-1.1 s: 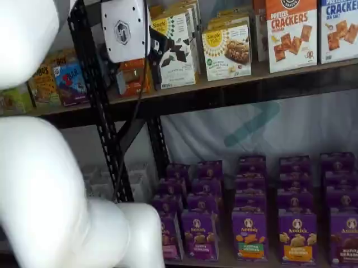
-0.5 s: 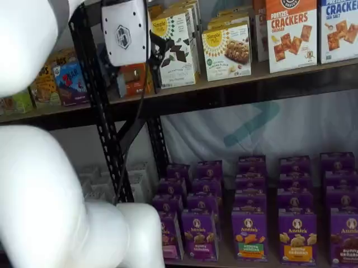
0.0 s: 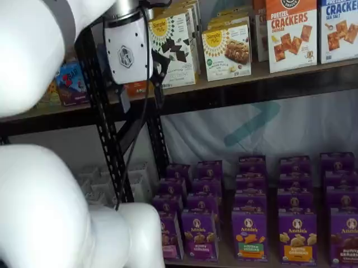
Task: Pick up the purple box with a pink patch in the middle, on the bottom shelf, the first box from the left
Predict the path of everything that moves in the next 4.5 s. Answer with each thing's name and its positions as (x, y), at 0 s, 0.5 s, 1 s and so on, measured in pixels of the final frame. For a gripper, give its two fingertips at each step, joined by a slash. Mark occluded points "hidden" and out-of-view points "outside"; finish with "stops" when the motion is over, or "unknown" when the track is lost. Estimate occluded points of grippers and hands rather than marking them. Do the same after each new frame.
gripper: (127, 108)/(158, 105) (129, 133)/(159, 132) (137, 158)/(165, 157) (142, 183)/(168, 185) (151, 200)/(176, 200) (154, 218)/(178, 219) (157, 227)/(180, 226) (159, 231)/(181, 231) (158, 228)/(179, 228) (155, 222)/(176, 222)

